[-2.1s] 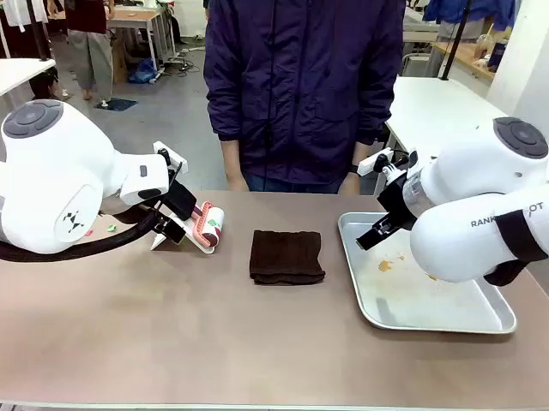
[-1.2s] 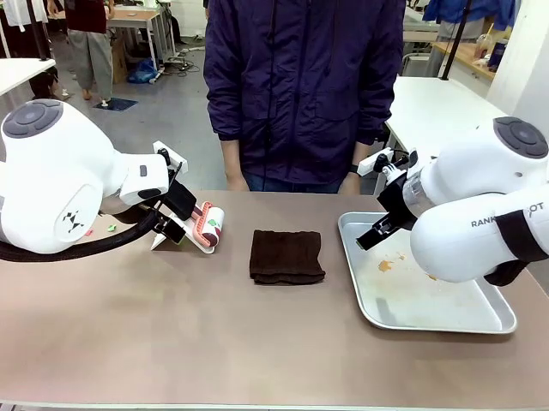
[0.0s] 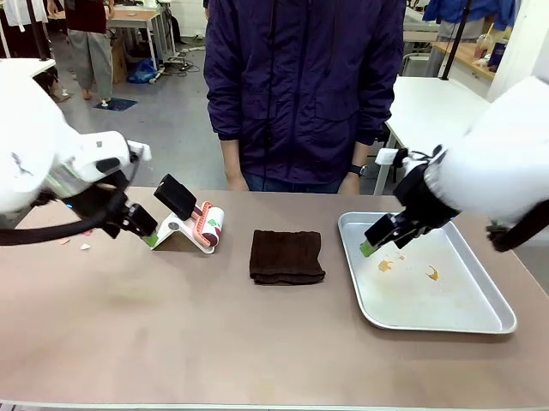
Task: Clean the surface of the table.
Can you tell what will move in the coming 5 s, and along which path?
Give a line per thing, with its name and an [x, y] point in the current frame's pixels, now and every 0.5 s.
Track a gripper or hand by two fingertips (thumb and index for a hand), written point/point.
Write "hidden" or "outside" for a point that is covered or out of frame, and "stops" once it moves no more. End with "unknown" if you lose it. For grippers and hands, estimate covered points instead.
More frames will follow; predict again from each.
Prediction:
robot's left gripper: [152, 242]/[117, 235] [67, 190]/[61, 209] outside outside outside [4, 159]/[9, 190] [97, 150]/[84, 170] [158, 175]/[133, 186] [165, 183]/[140, 193] [168, 189]/[141, 199] [178, 182]/[150, 197]
robot's right gripper: [396, 245]/[365, 248] [446, 217]/[439, 187] [541, 233]/outside outside outside [525, 230]/[529, 195] [427, 212]/[409, 187] [357, 222]/[326, 207] [346, 229]/[313, 214] [336, 235]/[302, 222] [316, 251]/[281, 241]

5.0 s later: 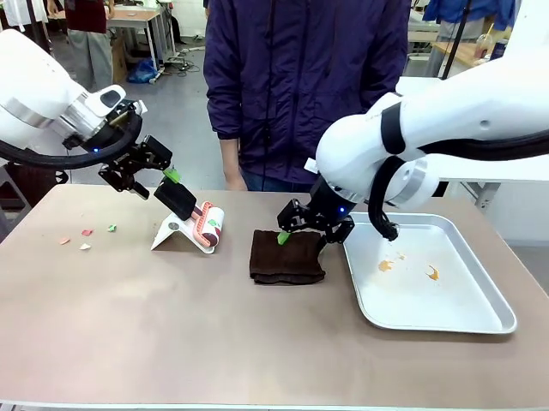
pink lint roller with black handle: [192, 212] [192, 212] [192, 212] [192, 212] [192, 212] [192, 211] [192, 211] [192, 191] [182, 172] [124, 178] [31, 209]
dark brown cloth: [287, 257] [287, 257] [287, 257] [287, 257] [287, 257] [286, 257] [286, 257] [288, 251] [301, 214] [336, 256] [446, 228]
robot's left gripper: [178, 182]/[150, 197] [179, 186]/[152, 202] [181, 186]/[154, 202] [183, 186]/[157, 203] [177, 198]/[173, 201] [177, 198]/[174, 200] [179, 196]/[173, 199] [178, 179]/[172, 183] [154, 158]/[151, 165] [89, 168]/[90, 177] outside
robot's right gripper: [316, 251]/[281, 241] [322, 248]/[287, 241] [327, 252]/[290, 247] [328, 256]/[291, 249] [311, 260]/[304, 259] [310, 259]/[298, 257] [305, 258]/[301, 257] [303, 243]/[299, 241] [306, 196]/[304, 192] [349, 236]/[349, 232] [463, 209]/[465, 205]

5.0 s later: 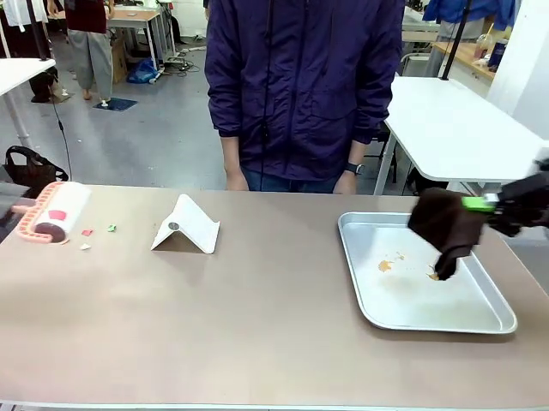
pink lint roller with black handle: [31, 209] hidden hidden hidden hidden hidden hidden hidden hidden [15, 230] [23, 234]
dark brown cloth: [446, 228] [509, 233] [521, 235] stops
hand on the left: [248, 194]/[241, 205] [249, 194]/[242, 204] [248, 194]/[241, 204] [247, 194]/[241, 204] [233, 190]/[222, 200] [197, 178]/[178, 187] [162, 167]/[133, 175] [154, 164]/[123, 172] [154, 165]/[123, 173] stops
robot's right gripper: [463, 209]/[465, 205] [540, 218]/[543, 214] stops

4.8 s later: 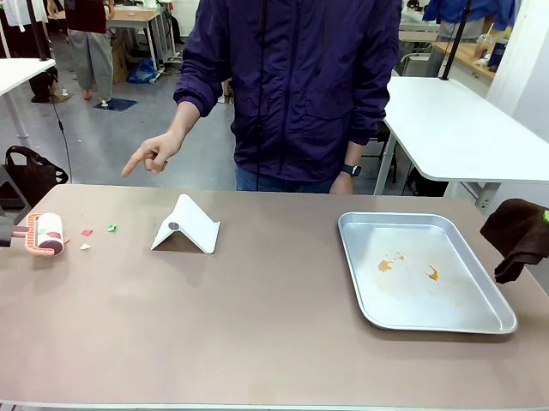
pink lint roller with black handle: [19, 234] [28, 235] [40, 233] [61, 227] [81, 223] [58, 185] [23, 180] [2, 215] hidden hidden hidden
hand on the left: [154, 166]/[124, 176] [154, 168]/[124, 177] [214, 180]/[204, 187] [221, 192]/[216, 201] [220, 205]/[215, 215] [223, 200]/[218, 210] [227, 194]/[221, 204] [228, 194]/[222, 204] [225, 194]/[219, 205] stops
hand on the right: [329, 197]/[335, 207] [329, 197]/[335, 207] [324, 198]/[330, 208] [326, 198]/[332, 209] [334, 209]/[338, 218] [330, 204]/[335, 213] [322, 198]/[328, 208] [319, 199]/[324, 209] stops
robot's left gripper: outside outside [7, 231]/[5, 239] [35, 224]/[33, 232] [59, 220]/[57, 228] [58, 206]/[57, 213] outside outside outside stops

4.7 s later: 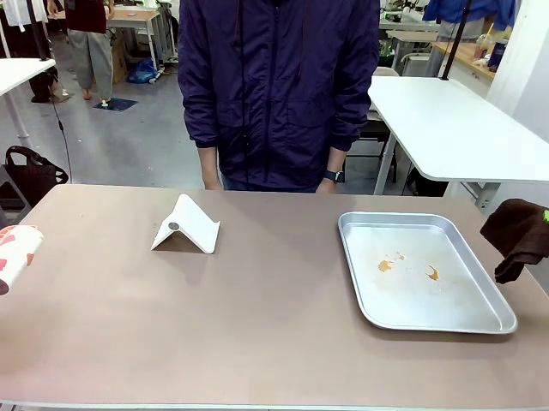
dark brown cloth: [519, 236] [519, 236] [519, 236] [507, 237] [471, 240] [445, 262] [436, 266] [417, 271] [402, 274] [405, 272] [416, 266]
robot's right gripper: [541, 221]/[544, 218] [541, 221]/[544, 218] [541, 221]/[544, 218] [520, 222]/[521, 219] [477, 227]/[475, 226] [441, 255]/[438, 254] [425, 262]/[423, 261] [404, 268]/[401, 267] [385, 274]/[383, 274] [394, 271]/[392, 270] [416, 261]/[414, 260]

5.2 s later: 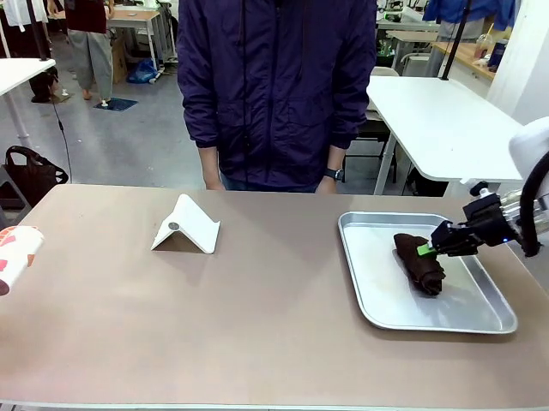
pink lint roller with black handle: hidden hidden hidden hidden hidden hidden hidden hidden [2, 223] [84, 170] [180, 191]
dark brown cloth: [420, 263] [428, 240] [463, 245] [520, 260] [534, 264] [536, 265] [536, 265] [536, 265] [515, 257] [426, 222] [323, 237]
hand on the left: [225, 194]/[219, 205] [225, 194]/[219, 205] [227, 193]/[221, 203] [236, 193]/[229, 203] [242, 194]/[235, 204] [247, 195]/[240, 205] stops
hand on the right: [315, 198]/[320, 208] [314, 196]/[320, 207] [314, 195]/[320, 205] [321, 196]/[327, 206] [330, 197]/[336, 207] [339, 198]/[345, 208] stops
robot's left gripper: outside outside outside outside outside outside outside outside outside [53, 151]/[52, 163] [160, 176]/[154, 183]
robot's right gripper: [421, 255]/[419, 254] [437, 224]/[437, 222] [473, 223]/[476, 219] outside outside outside outside outside [530, 234]/[533, 230] [432, 193]/[433, 188] [326, 217]/[326, 214]

